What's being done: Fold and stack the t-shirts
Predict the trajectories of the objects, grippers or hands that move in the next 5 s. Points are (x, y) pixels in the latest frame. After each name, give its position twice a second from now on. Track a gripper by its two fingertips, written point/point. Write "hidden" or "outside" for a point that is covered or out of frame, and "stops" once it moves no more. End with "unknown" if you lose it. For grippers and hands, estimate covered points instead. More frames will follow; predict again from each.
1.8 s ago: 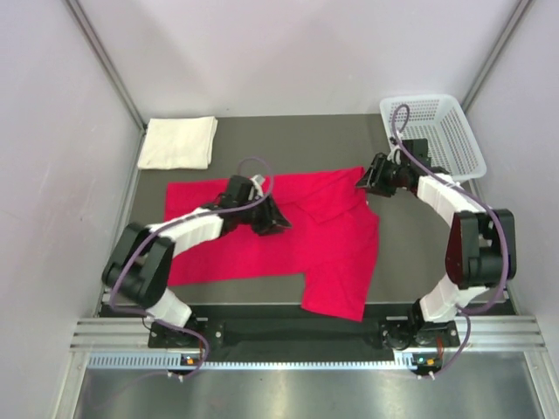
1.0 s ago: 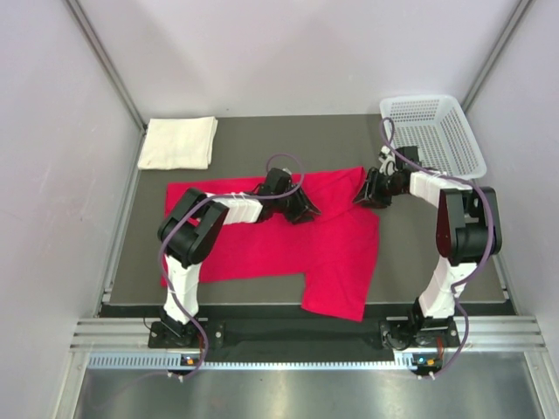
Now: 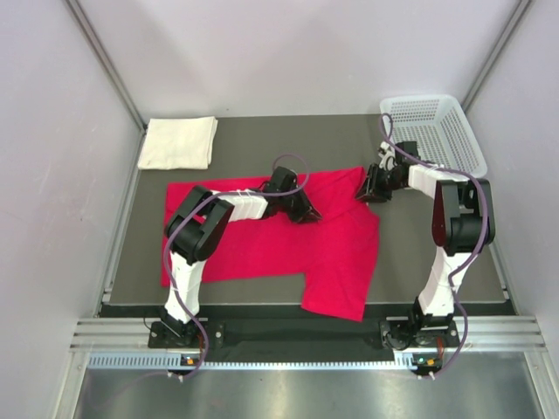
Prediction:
red t-shirt: (281, 237) (281, 237) (281, 237) (281, 237) (281, 237) (281, 237) (281, 237) (281, 237) (281, 237) (285, 233) (290, 227)
robot's left gripper: (320, 219)/(321, 218) (321, 222)/(321, 222) (317, 227)/(317, 227) (313, 229)/(313, 229) (307, 230)/(307, 230) (301, 232)/(306, 230) (289, 220)/(297, 217) (189, 190)/(200, 181) (168, 197)/(176, 185) (171, 202)/(180, 188) (174, 204)/(182, 194)
robot's right gripper: (356, 199)/(361, 201) (362, 206)/(362, 206) (366, 221)/(366, 221) (364, 225)/(364, 225) (360, 231)/(360, 231) (360, 232)/(365, 235) (354, 177)/(373, 181) (349, 172)/(365, 174) (359, 176)/(359, 176) (367, 164)/(367, 164) (366, 159)/(366, 159)

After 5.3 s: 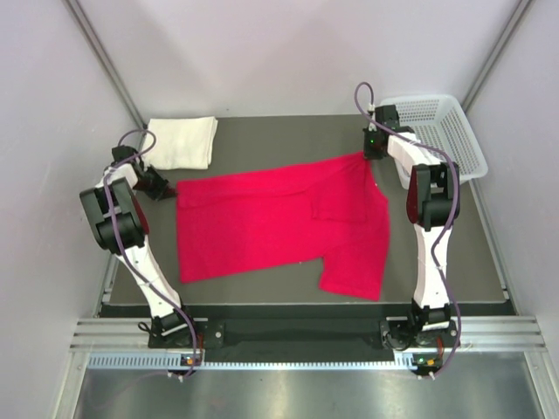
red t-shirt: (293, 224) (290, 220) (290, 220) (290, 220) (290, 220) (290, 220) (290, 220) (290, 220) (290, 220) (287, 215) (280, 202)
robot's left gripper: (178, 193)/(178, 193) (169, 189)/(174, 184) (168, 200)/(175, 193) (187, 246)/(192, 238) (180, 275)/(184, 267) (177, 281)/(182, 270) (182, 271)/(182, 271) (181, 271)/(181, 271) (177, 271)/(177, 271) (171, 261)/(171, 261) (178, 233)/(178, 233)
robot's right gripper: (366, 159)/(366, 159) (364, 157)/(367, 157) (366, 155)/(382, 156) (368, 203)/(385, 208) (365, 234)/(384, 240) (369, 240)/(387, 247) (372, 258)/(385, 265) (372, 268)/(377, 271) (380, 268)/(380, 268) (381, 241)/(381, 241) (371, 189)/(371, 189)

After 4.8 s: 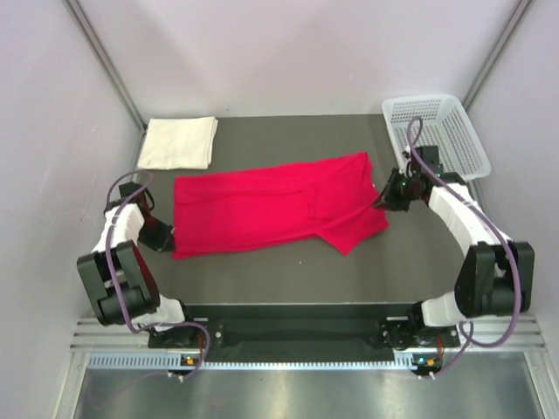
robot's left gripper: (174, 249)/(174, 249) (179, 221)/(179, 221) (178, 210)/(178, 210) (179, 212)/(179, 212) (176, 208)/(176, 207) (175, 194)/(179, 190) (191, 226)/(194, 224) (175, 200)/(181, 194) (175, 199)/(181, 195) (175, 201)/(181, 196) (177, 201)/(179, 200)
robot's right gripper: (374, 206)/(374, 206) (367, 172)/(367, 172) (362, 166)/(362, 166) (359, 166)/(359, 166) (356, 168)/(358, 169) (355, 159)/(362, 162) (297, 200)/(301, 200) (299, 203)/(304, 203) (307, 198)/(311, 198) stops

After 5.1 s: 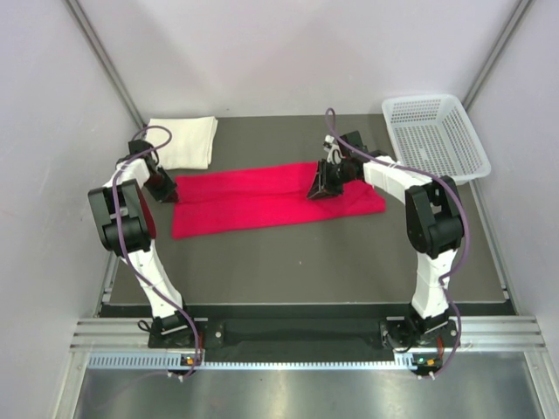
robot's left gripper: (178, 201)/(178, 201) (176, 201)/(176, 201) (173, 197)/(173, 197) (171, 203)/(172, 202) (182, 187)/(188, 184) (261, 194)/(263, 193) (260, 203)/(262, 202) (259, 205)/(261, 204) (259, 204)/(261, 203) (260, 203)/(264, 200) (310, 191)/(312, 188)
robot's right gripper: (308, 198)/(312, 199) (309, 200)/(312, 201) (309, 201)/(312, 202) (311, 200)/(314, 201) (343, 193)/(351, 196) (320, 202)/(322, 202) (306, 201)/(306, 201) (302, 194)/(302, 194) (310, 180)/(312, 180) (317, 205)/(319, 206) (342, 185)/(345, 186)

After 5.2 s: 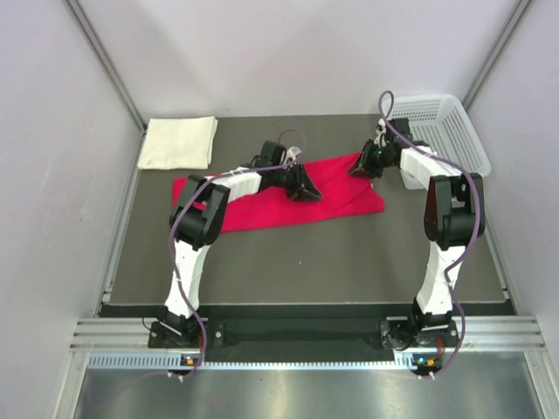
robot's left gripper: (318, 198)/(321, 196) (315, 198)/(317, 196) (306, 193)/(308, 191) (271, 180)/(277, 177) (185, 241)/(196, 228) (176, 257)/(186, 240) (179, 246)/(186, 230) (183, 239)/(183, 239) (188, 243)/(188, 243) (217, 263)/(217, 263) (258, 293)/(258, 293)
robot's right gripper: (348, 175)/(350, 176) (347, 176)/(348, 177) (351, 172)/(352, 172) (359, 169)/(373, 174) (360, 208)/(373, 218) (359, 208)/(371, 221) (360, 204)/(369, 217) (360, 204)/(365, 210) (358, 195)/(359, 195) (353, 164)/(354, 164) (338, 149)/(339, 149)

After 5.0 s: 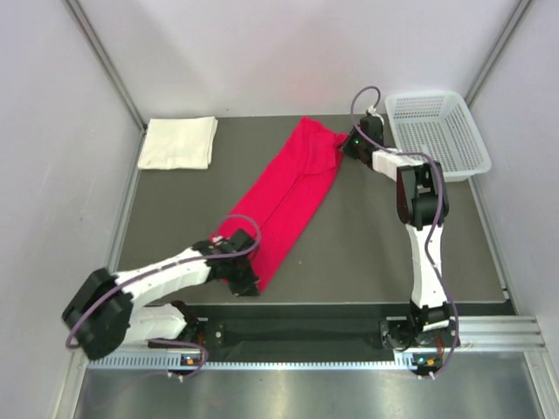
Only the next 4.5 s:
red t-shirt: (285, 203) (293, 205) stops
robot's left gripper: (258, 293)/(258, 293) (316, 292)/(316, 292) (327, 299)/(336, 299) (292, 244)/(303, 243) (243, 257)/(257, 251) (241, 270)/(253, 266) (260, 261)/(266, 259) (290, 275)/(296, 274) (294, 283)/(299, 282) (289, 274)/(299, 273)
robot's right gripper: (338, 149)/(339, 149) (327, 132)/(328, 133) (338, 128)/(342, 130) (342, 154)/(351, 159) (329, 259)/(344, 263) (327, 279)/(335, 285) (326, 286)/(327, 286) (318, 295)/(318, 296) (316, 283)/(317, 284) (317, 290)/(322, 292)

